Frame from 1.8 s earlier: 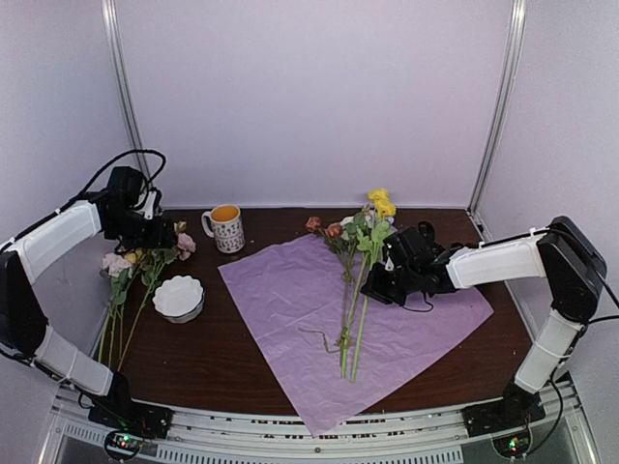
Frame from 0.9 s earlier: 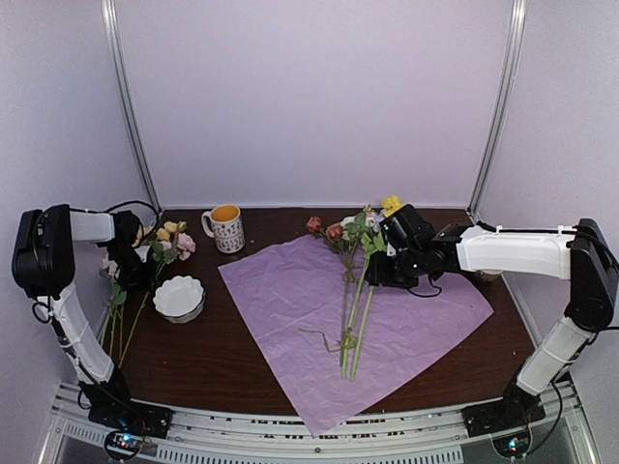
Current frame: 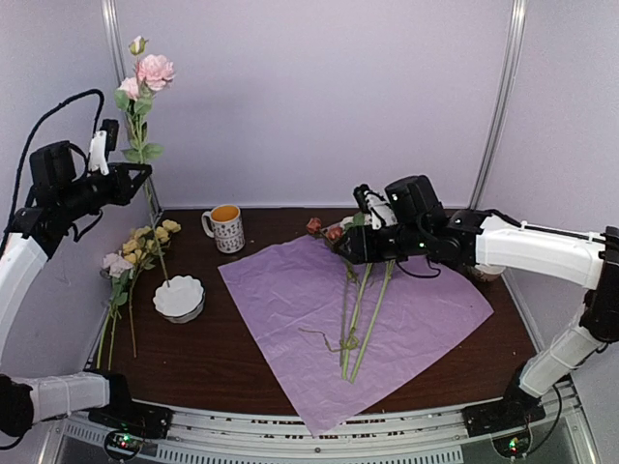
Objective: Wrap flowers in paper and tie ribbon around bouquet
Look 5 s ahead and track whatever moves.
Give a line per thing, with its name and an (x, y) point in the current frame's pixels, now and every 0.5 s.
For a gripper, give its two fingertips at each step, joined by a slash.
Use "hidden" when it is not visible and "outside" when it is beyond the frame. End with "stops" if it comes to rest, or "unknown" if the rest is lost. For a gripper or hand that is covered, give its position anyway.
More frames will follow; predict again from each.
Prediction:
pink rose stem: (145, 121) (212, 89) (295, 123) (351, 204) (363, 251) stops
pale pink-white rose stem: (117, 288) (117, 288) (117, 288) (117, 288) (117, 288) (117, 288) (123, 289) (133, 291) (139, 293) stops
robot's left gripper: (150, 170)/(151, 170) (236, 132)/(236, 133) (242, 130)/(247, 131) (156, 196)/(187, 195) (119, 268)/(142, 265) (94, 285)/(112, 278) (100, 299)/(109, 296) (109, 309)/(119, 307) (125, 291)/(135, 289) (120, 288)/(132, 285) (141, 313)/(148, 309)
robot's right gripper: (334, 249)/(352, 247) (234, 198)/(261, 184) (252, 202)/(253, 201) (335, 277)/(336, 278) (337, 290)/(353, 299) (344, 266)/(363, 272) (340, 251)/(360, 254) (339, 250)/(359, 252) (340, 252)/(360, 253) (344, 257)/(365, 258) (346, 262)/(368, 262)

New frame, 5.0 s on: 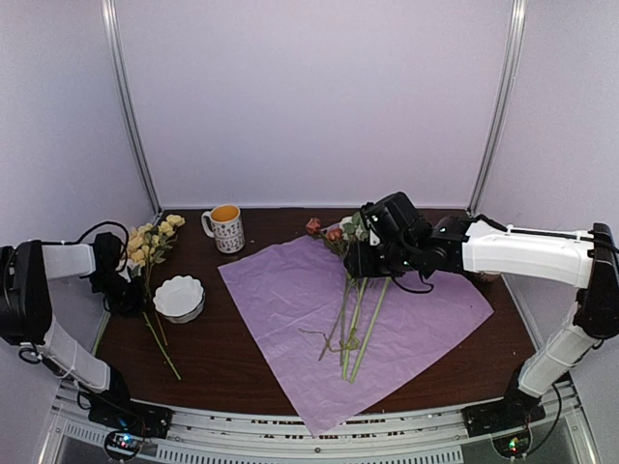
pale pink-white rose stem: (137, 294) (114, 242) (90, 190) (159, 190) (253, 205) (348, 219) (356, 241) (324, 260) (316, 265) stops
pale yellow flower spray: (152, 252) (152, 252) (152, 252) (152, 252) (152, 252) (152, 252) (152, 252) (154, 252) (143, 236) (144, 127) (190, 94)
robot's left gripper: (143, 313)/(150, 309) (144, 313)/(144, 312) (97, 239)/(98, 238) (187, 156)/(187, 156) (260, 167)/(261, 168) (192, 173)/(211, 169) (146, 256)/(163, 249) (148, 290)/(161, 283) (146, 278)/(147, 278) (128, 193)/(129, 192) (231, 150)/(231, 150)
robot's right gripper: (346, 262)/(368, 262) (348, 261)/(370, 261) (351, 256)/(374, 255) (274, 226)/(293, 218) (248, 206)/(249, 206) (337, 249)/(338, 249) (346, 291)/(358, 299) (352, 268)/(369, 276) (360, 263)/(378, 269) (337, 246)/(354, 248) (250, 202)/(268, 199)

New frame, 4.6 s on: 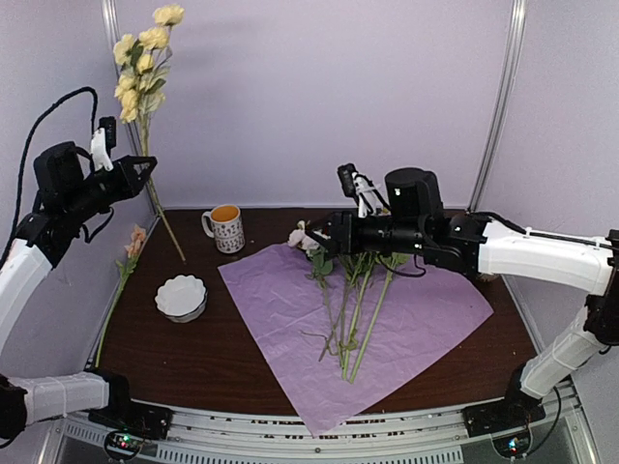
pale yellow flower spray: (145, 89) (206, 96) (267, 103) (322, 119) (348, 177) (373, 235) (364, 242) stops
peach flower with long stem: (123, 280) (123, 280) (123, 280) (123, 280) (123, 280) (123, 280) (125, 281) (129, 284) (131, 256) (168, 144) (280, 112)
robot's left gripper: (154, 162)/(155, 162) (250, 154)/(250, 155) (259, 157)/(259, 157) (211, 155)/(234, 153) (107, 270)/(126, 256) (98, 289)/(110, 285) (118, 305)/(128, 302) (131, 302)/(132, 302) (136, 276)/(137, 276) (159, 188)/(160, 188) (299, 178)/(299, 178)
robot's right gripper: (306, 230)/(322, 230) (240, 202)/(258, 199) (244, 200)/(244, 200) (320, 236)/(321, 237) (361, 296)/(363, 297) (359, 285)/(367, 291) (366, 266)/(375, 271) (370, 260)/(380, 265) (375, 258)/(385, 262) (373, 248)/(384, 252) (295, 217)/(317, 214)

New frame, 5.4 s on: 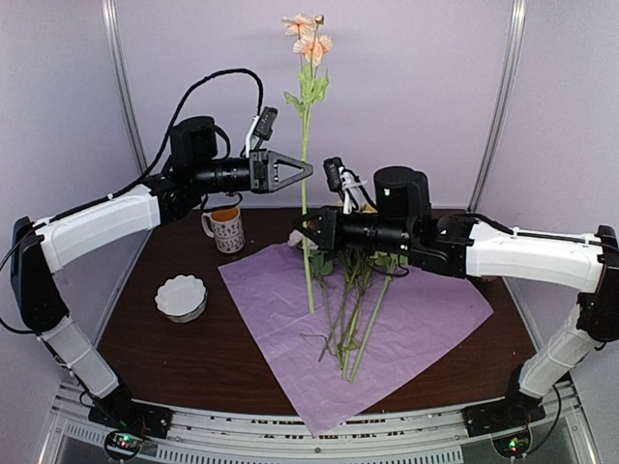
peach flower with long stem: (307, 121) (355, 206) (381, 252) (394, 273) (397, 276) (397, 276) (395, 275) (391, 271) (397, 273) (403, 277) (404, 249)
bright yellow flower with long stem: (389, 272) (389, 272) (389, 272) (389, 272) (389, 272) (389, 272) (390, 272) (395, 274) (398, 276) (399, 279) (399, 250)
robot's left gripper: (312, 172)/(312, 172) (274, 221)/(288, 225) (241, 283)/(257, 291) (229, 297)/(246, 308) (230, 305)/(246, 316) (235, 308)/(249, 318) (241, 312)/(254, 321) stops
robot's right gripper: (298, 221)/(298, 221) (344, 271)/(345, 272) (346, 299)/(360, 306) (393, 290)/(414, 294) (419, 296)/(440, 298) (417, 262)/(437, 267) (405, 256)/(413, 259) (387, 244)/(391, 244) (385, 248)/(404, 249) (390, 295)/(411, 295) (402, 290)/(404, 290)

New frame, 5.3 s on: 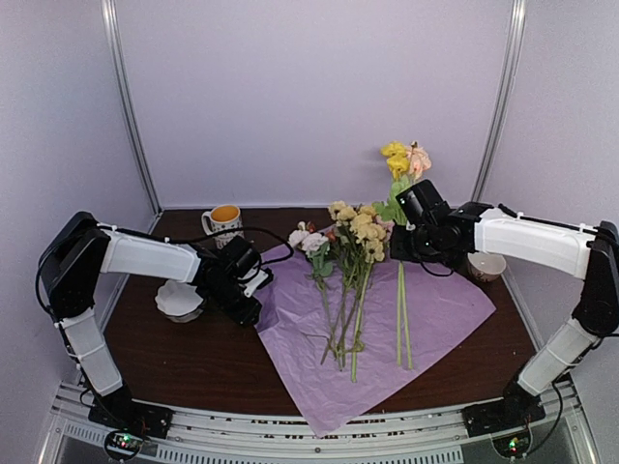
peach flower with long stem: (404, 224) (362, 243) (354, 252) (351, 255) stops
bright yellow flower with long stem: (399, 224) (355, 243) (345, 253) (343, 256) stops
robot's left gripper: (244, 316)/(256, 325) (243, 316)/(256, 325) (242, 318)/(254, 327) (238, 319)/(251, 330) (271, 345)/(270, 372) (270, 343)/(261, 365) (281, 354)/(279, 359) (282, 353)/(282, 353) (279, 327)/(278, 344) (233, 251)/(261, 293) (238, 273)/(258, 309)
robot's right gripper: (398, 250)/(400, 250) (345, 263)/(347, 263) (349, 271)/(364, 277) (354, 291)/(372, 292) (352, 336)/(370, 333) (356, 350)/(374, 347) (355, 351)/(372, 348) (339, 388)/(352, 371) (330, 430)/(332, 401) (337, 437)/(334, 409) (336, 432)/(335, 423)

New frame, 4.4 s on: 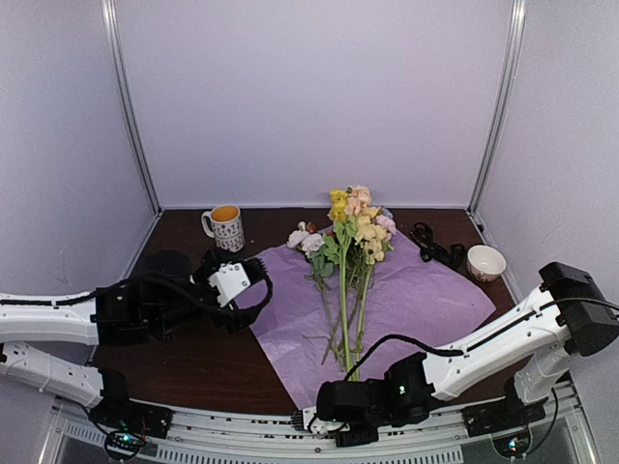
robot's left gripper: (243, 257)/(266, 301) (235, 266)/(256, 302) (256, 312)/(267, 352) (247, 309)/(260, 351) (245, 311)/(258, 354) (282, 371)/(274, 396) (300, 382)/(286, 402) (302, 380)/(301, 380) (302, 377)/(302, 377) stops
robot's right gripper: (336, 437)/(334, 409) (336, 432)/(335, 422) (332, 418)/(332, 410) (332, 408)/(334, 385) (332, 419)/(333, 395) (328, 402)/(332, 383) (326, 400)/(332, 382) (330, 401)/(335, 384) (344, 391)/(350, 373) (345, 411)/(350, 386) (346, 388)/(346, 388)

